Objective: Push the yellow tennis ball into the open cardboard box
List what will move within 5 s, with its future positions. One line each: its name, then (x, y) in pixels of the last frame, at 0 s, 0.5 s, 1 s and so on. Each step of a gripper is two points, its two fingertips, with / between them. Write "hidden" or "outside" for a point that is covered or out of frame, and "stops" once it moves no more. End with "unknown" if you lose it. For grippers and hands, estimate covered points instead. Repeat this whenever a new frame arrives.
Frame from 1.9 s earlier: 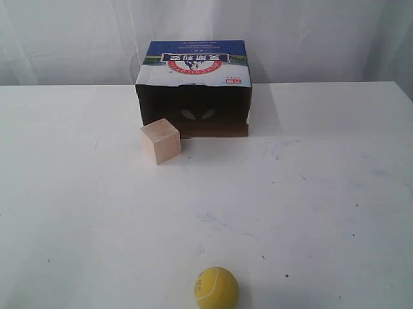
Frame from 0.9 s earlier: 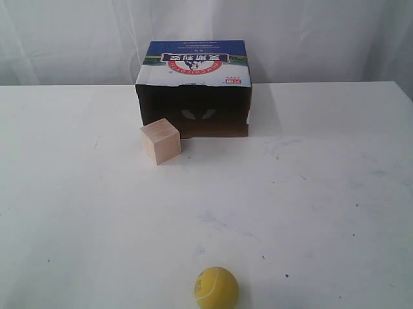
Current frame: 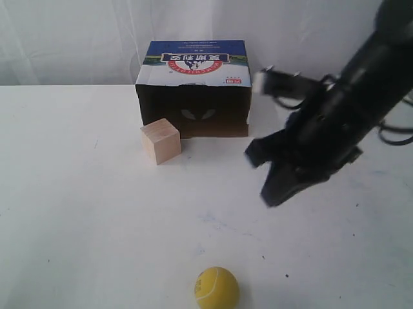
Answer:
yellow tennis ball: (217, 288) (217, 288) (218, 290) (220, 289) (223, 271) (230, 259) (238, 251) (248, 245) (249, 236) (247, 228) (252, 217)
robot's right gripper: (267, 200)/(267, 200) (196, 221)/(196, 221) (188, 303)/(188, 303) (202, 306)/(202, 306) (212, 264)/(212, 264) (221, 238)/(221, 238) (227, 206)/(227, 206) (257, 240)/(257, 240) (250, 226)/(250, 226) (230, 219)/(230, 219) (214, 174)/(214, 174)

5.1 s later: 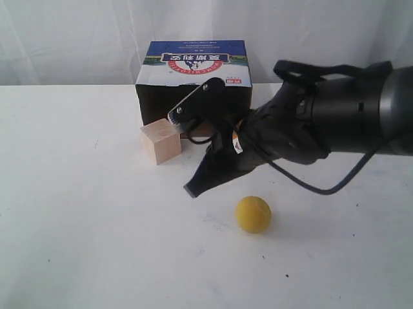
yellow tennis ball: (254, 214) (266, 204) (274, 189) (271, 181) (271, 181) (272, 186) (270, 187) (264, 183) (272, 183) (271, 185) (253, 185)
robot's right gripper: (216, 161)/(216, 161) (274, 198)/(274, 198) (265, 186)/(265, 186) (258, 167)/(258, 167) (285, 127)/(285, 127) (296, 178)/(296, 178) (282, 185)/(282, 185) (268, 164)/(268, 164) (281, 161)/(281, 161) (289, 185)/(289, 185) (269, 162)/(269, 162)

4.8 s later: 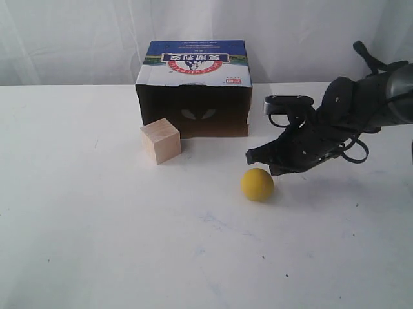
yellow tennis ball: (257, 184) (245, 185) (234, 178) (222, 171) (211, 164) (202, 153) (195, 128) (196, 106) (191, 94) (183, 86) (168, 92)
robot's right gripper: (272, 172)/(272, 172) (260, 167)/(260, 167) (233, 193)/(233, 193) (219, 169)/(220, 169) (213, 136)/(213, 136) (191, 170)/(191, 170) (199, 135)/(199, 135) (192, 146)/(192, 146) (211, 164)/(211, 164) (393, 9)/(393, 9) outside

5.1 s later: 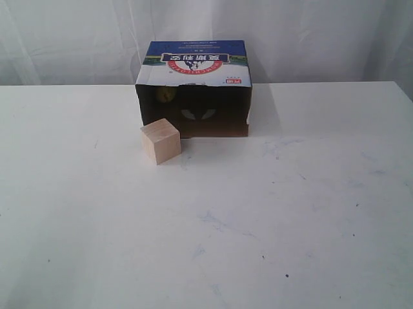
yellow tennis ball: (165, 93) (180, 95) (185, 94) (181, 91) (176, 88) (176, 85) (179, 90) (174, 94) (177, 92) (176, 90) (175, 89)

